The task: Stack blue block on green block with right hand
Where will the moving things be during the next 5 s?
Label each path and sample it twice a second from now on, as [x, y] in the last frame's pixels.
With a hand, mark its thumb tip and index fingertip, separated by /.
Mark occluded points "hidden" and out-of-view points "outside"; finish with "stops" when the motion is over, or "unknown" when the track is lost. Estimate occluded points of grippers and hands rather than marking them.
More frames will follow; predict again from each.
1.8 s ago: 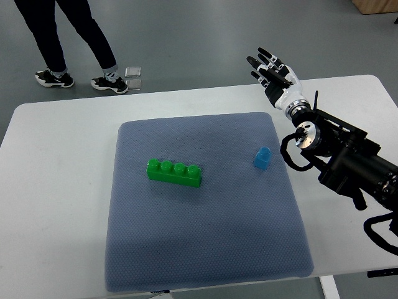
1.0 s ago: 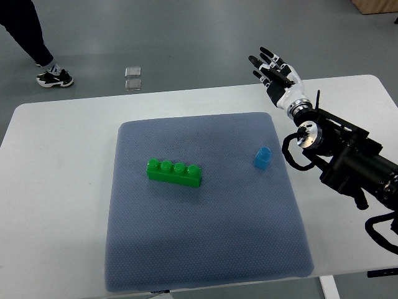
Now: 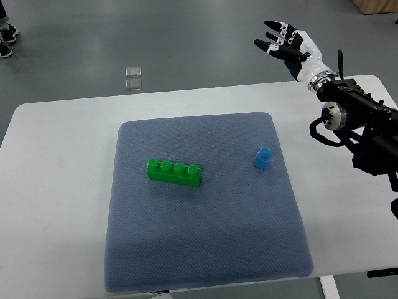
white and black robot hand: [255, 42]/[266, 23] [243, 67]/[235, 35] [272, 120]/[245, 105] [280, 143]/[254, 132] [277, 153]/[250, 142] [274, 160]/[249, 149] [273, 163]/[248, 153] [272, 163]/[247, 153] [271, 165]/[247, 155] [268, 163]/[248, 156] [266, 161]/[249, 156]

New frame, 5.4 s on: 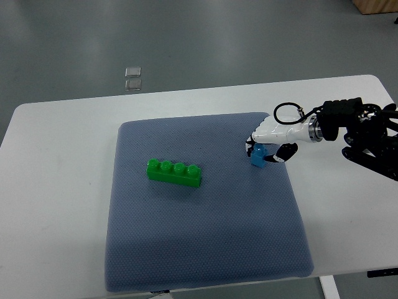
small blue block: [259, 156] [240, 146] [199, 149] [180, 157] [177, 161] [178, 163] [178, 164] stops
white and black robot hand: [265, 159]/[249, 156] [247, 149]/[231, 147] [206, 150]/[189, 150] [187, 158]/[169, 159] [185, 163]/[167, 164] [185, 164]/[167, 165] [185, 165]/[168, 166] [185, 167]/[168, 169] stops

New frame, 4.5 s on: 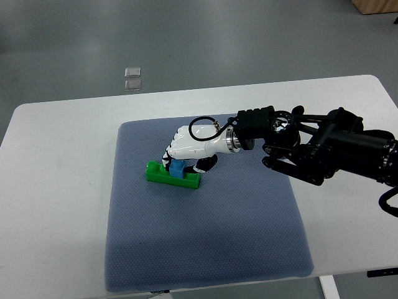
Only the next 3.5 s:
white and black robot hand: [185, 169]/[168, 171] [185, 169]/[168, 170] [186, 167]/[167, 166] [188, 163]/[166, 157] [196, 147]/[170, 136] [204, 107]/[181, 87] [221, 59]/[217, 28] [243, 47]/[251, 24]

